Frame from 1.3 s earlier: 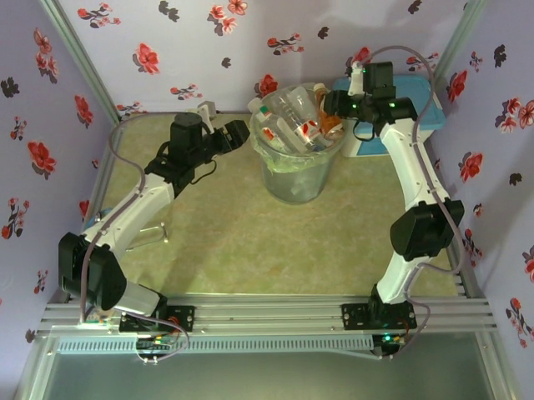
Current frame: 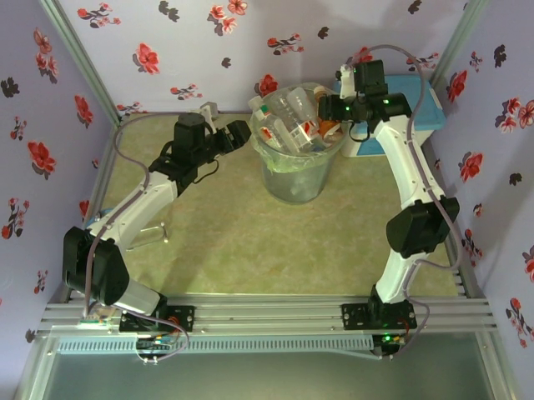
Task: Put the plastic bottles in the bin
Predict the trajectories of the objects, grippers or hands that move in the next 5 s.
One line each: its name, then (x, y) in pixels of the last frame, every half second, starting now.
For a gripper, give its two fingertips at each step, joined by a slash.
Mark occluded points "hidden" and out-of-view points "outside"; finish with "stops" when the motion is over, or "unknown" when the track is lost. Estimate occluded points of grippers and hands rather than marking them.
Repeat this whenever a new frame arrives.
translucent bin with green liner: (297, 143) (285, 143) (276, 145) stops
orange plastic bottle: (328, 115) (310, 118) (302, 120) (298, 122) (294, 124) stops
clear bottle with red and white label: (299, 124) (284, 125) (273, 127) stops
clear bottle with green neck label: (275, 126) (258, 127) (247, 127) stops
left gripper: (250, 135)/(244, 122) (251, 135)/(245, 122) (251, 135)/(245, 122) (234, 139)/(228, 125) (217, 143)/(211, 129) (204, 150)/(197, 136) (194, 159)/(187, 147) (179, 177)/(158, 174) (172, 186)/(137, 191) (176, 183)/(130, 192) (177, 182)/(131, 191)
right gripper: (319, 115)/(320, 99) (304, 118)/(305, 102) (296, 120)/(298, 104) (301, 125)/(303, 109) (306, 129)/(309, 114) (318, 126)/(322, 111) (335, 117)/(340, 102) (349, 154)/(371, 153) (357, 177)/(395, 186) (357, 179)/(404, 191) (357, 181)/(403, 193)

